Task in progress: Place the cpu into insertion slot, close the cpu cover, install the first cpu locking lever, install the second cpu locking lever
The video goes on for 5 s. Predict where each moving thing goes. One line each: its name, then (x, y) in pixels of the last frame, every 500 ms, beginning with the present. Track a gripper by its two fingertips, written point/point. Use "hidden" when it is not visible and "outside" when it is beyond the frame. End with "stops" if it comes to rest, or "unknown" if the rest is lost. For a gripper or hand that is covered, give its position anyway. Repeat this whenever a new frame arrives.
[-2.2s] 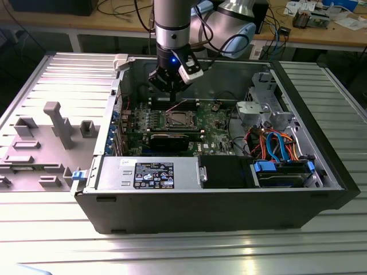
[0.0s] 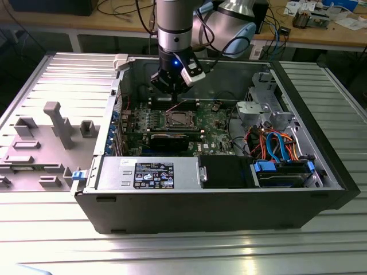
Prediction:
gripper: (174, 103)/(174, 103) (176, 102)/(176, 102) (178, 103)/(178, 103) (181, 104)/(180, 104) (183, 106)/(183, 106) (184, 108)/(184, 108) stops

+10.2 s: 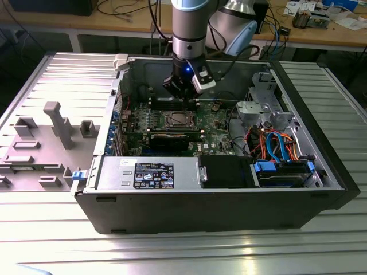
gripper: (185, 107)/(185, 107) (185, 108)/(185, 108) (185, 108)/(185, 108) (186, 110)/(185, 110) (186, 110)/(185, 110) (186, 110)/(185, 110) (186, 110)/(185, 110) (186, 110)/(186, 110) (186, 108)/(186, 108) (186, 110)/(186, 110) (186, 115)/(186, 115)

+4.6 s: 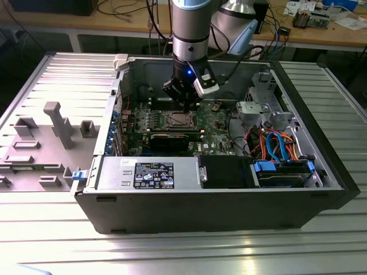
gripper: (186, 111)/(186, 111) (186, 117)/(186, 117) (179, 121)/(178, 121) (177, 123)/(176, 123) stops

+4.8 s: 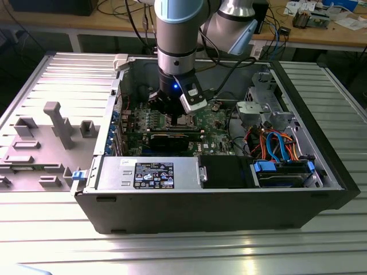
gripper: (174, 123)/(174, 123) (173, 123)/(173, 123) (171, 125)/(171, 125) (170, 125)/(169, 125) (169, 125)/(169, 125) (169, 125)/(169, 125) (167, 124)/(167, 124) stops

